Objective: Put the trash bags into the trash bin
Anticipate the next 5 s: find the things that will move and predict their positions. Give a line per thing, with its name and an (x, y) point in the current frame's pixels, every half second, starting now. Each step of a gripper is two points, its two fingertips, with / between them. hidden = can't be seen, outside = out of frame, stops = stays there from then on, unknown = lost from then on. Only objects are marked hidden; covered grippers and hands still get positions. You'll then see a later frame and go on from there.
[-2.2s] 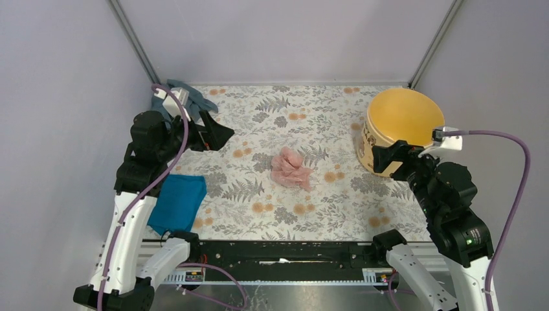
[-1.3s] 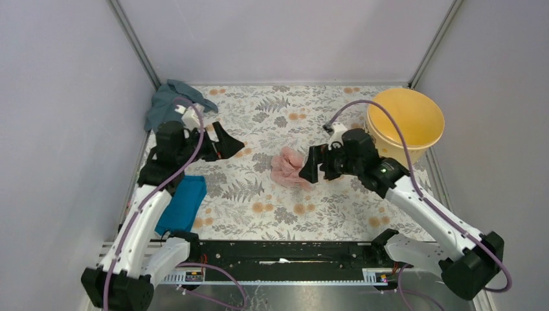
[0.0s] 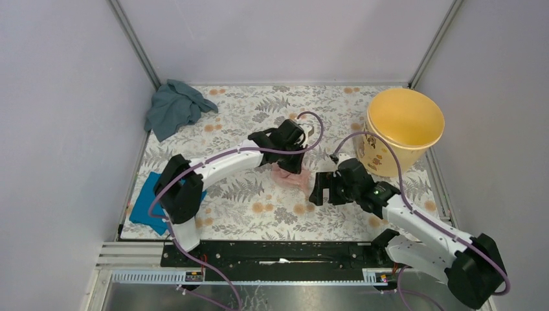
pink plastic trash bag: (291, 171) (298, 164) (300, 160) (302, 158) (305, 169) (308, 183) (313, 192) (313, 192) (306, 174) (302, 162) (302, 164)
robot's left gripper: (300, 171)/(300, 171) (297, 157)/(297, 157) (301, 159)/(301, 159) (285, 145)/(285, 145) (288, 145)/(288, 145) (274, 140)/(296, 149) (280, 156)/(300, 160) (297, 183)/(308, 185) (295, 163)/(295, 163) (292, 147)/(292, 147) (294, 151)/(294, 151)
robot's right gripper: (310, 199)/(330, 197) (302, 186)/(319, 184) (306, 172)/(319, 169) (325, 171)/(325, 171) (326, 173)/(326, 173) (320, 183)/(331, 180) (314, 177)/(336, 173) (311, 198)/(321, 198) (308, 199)/(319, 200) (308, 192)/(323, 192) (323, 157)/(348, 151)

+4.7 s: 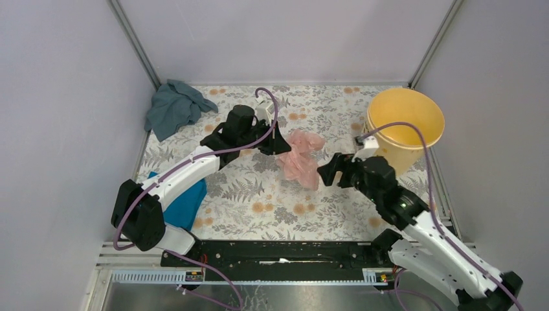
pink plastic trash bag: (301, 159) (302, 167) (308, 178) (307, 177) (313, 160) (309, 161) (300, 169) (294, 175) (290, 178) (287, 179) (276, 177)
robot's left gripper: (291, 148)/(291, 148) (296, 153)/(296, 153) (304, 165)/(304, 165) (305, 166)/(305, 166) (281, 136)/(281, 136) (276, 135)/(276, 135) (266, 152)/(267, 153) (253, 187)/(272, 190) (243, 181)/(263, 179) (253, 179)/(257, 178) (238, 171)/(238, 171)
robot's right gripper: (318, 169)/(338, 167) (317, 161)/(341, 153) (312, 164)/(331, 152) (318, 162)/(329, 157) (354, 151)/(354, 151) (338, 152)/(338, 152) (321, 146)/(321, 146) (307, 155)/(307, 155) (306, 158)/(306, 158) (304, 160)/(304, 160) (295, 155)/(317, 151)

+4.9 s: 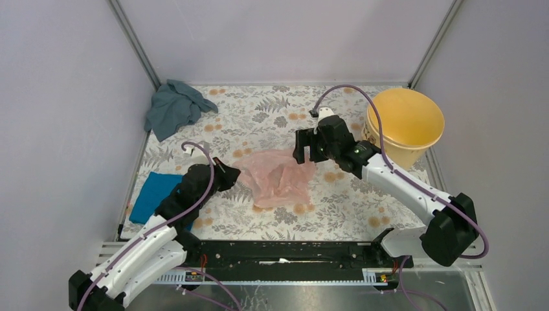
pink plastic trash bag: (277, 178) (272, 174) (271, 173) (269, 170) (261, 165) (259, 166) (260, 165) (265, 136) (259, 93) (250, 85) (252, 122)
robot's left gripper: (239, 170)/(239, 170) (237, 181)/(237, 181) (240, 184)/(240, 184) (237, 186)/(237, 186) (230, 169)/(230, 169) (226, 179)/(226, 179) (229, 180)/(229, 180) (232, 174)/(232, 174) (227, 106)/(227, 106) (246, 97)/(246, 97) (237, 173)/(237, 173)
robot's right gripper: (295, 154)/(316, 150) (307, 182)/(328, 183) (299, 177)/(315, 192) (300, 180)/(300, 181) (294, 172)/(308, 172) (290, 171)/(310, 176) (289, 170)/(301, 179) (300, 157)/(300, 157) (299, 107)/(300, 107) (278, 115)/(278, 115) (286, 149)/(286, 149)

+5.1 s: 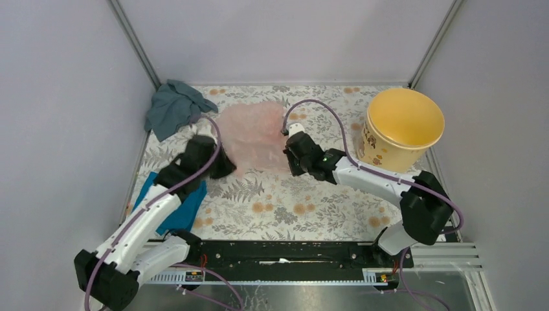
pink plastic trash bag: (254, 137) (249, 142) (255, 161) (253, 166) (252, 166) (248, 167) (264, 152) (277, 84) (268, 136) (263, 100) (269, 121)
robot's left gripper: (235, 166)/(235, 166) (244, 163)/(244, 163) (227, 181)/(227, 181) (215, 190)/(215, 190) (215, 190)/(215, 190) (216, 190)/(216, 190) (218, 186)/(218, 186) (235, 71)/(235, 71) (233, 178)/(233, 178) (224, 107)/(224, 107) (236, 150)/(236, 150)
robot's right gripper: (292, 164)/(292, 164) (280, 163)/(281, 162) (279, 183)/(298, 176) (298, 149)/(312, 149) (289, 166)/(304, 164) (276, 165)/(287, 162) (294, 158)/(294, 158) (320, 68)/(320, 68) (314, 156)/(314, 156) (315, 102)/(315, 102) (305, 148)/(305, 148)

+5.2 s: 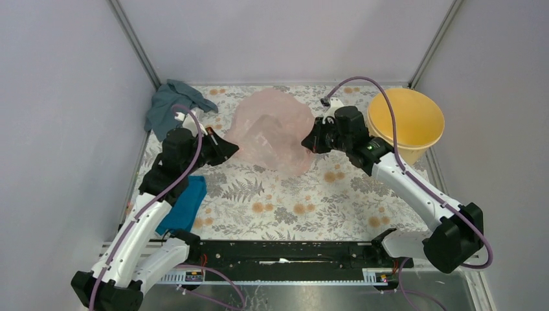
pink plastic trash bag: (271, 131) (277, 143) (288, 150) (294, 157) (293, 159) (292, 158) (296, 155) (301, 153) (307, 166) (308, 178) (301, 181)
robot's left gripper: (237, 146)/(237, 146) (265, 162)/(265, 162) (298, 173)/(298, 173) (303, 176)/(303, 176) (305, 179)/(307, 180) (300, 169)/(309, 175) (308, 167)/(308, 168) (326, 155)/(326, 155) (296, 198)/(296, 198) (281, 202)/(281, 202) (261, 202)/(261, 202)
robot's right gripper: (302, 143)/(302, 143) (302, 153)/(302, 153) (310, 163)/(310, 163) (306, 165)/(306, 165) (299, 161)/(299, 161) (297, 157)/(297, 157) (295, 158)/(295, 158) (315, 141)/(331, 140) (313, 126)/(336, 122) (273, 144)/(288, 142) (274, 144)/(292, 142)

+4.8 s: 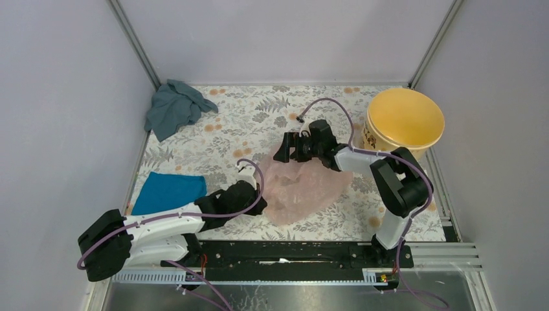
pink plastic trash bag: (303, 184) (298, 175) (297, 175) (295, 175) (295, 175) (293, 173) (292, 170) (287, 169) (280, 169) (266, 169) (251, 166)
yellow trash bin: (400, 131) (400, 131) (400, 131) (400, 131) (400, 131) (400, 131) (400, 131) (400, 131) (399, 132) (392, 139) (361, 136)
robot's left gripper: (266, 203)/(266, 203) (259, 200)/(259, 200) (255, 201)/(255, 201) (255, 201)/(255, 201) (256, 202)/(256, 202) (254, 196)/(254, 196) (255, 187)/(255, 187) (251, 180)/(251, 180) (248, 173)/(248, 173) (243, 163)/(243, 163) (246, 148)/(246, 148)
robot's right gripper: (274, 157)/(289, 156) (294, 147)/(313, 143) (307, 173)/(323, 173) (303, 145)/(324, 143) (293, 147)/(303, 147) (296, 143)/(316, 141) (336, 111)/(365, 109) (356, 117)/(378, 115) (364, 124)/(377, 123) (354, 123)/(355, 123) (329, 126)/(329, 126)

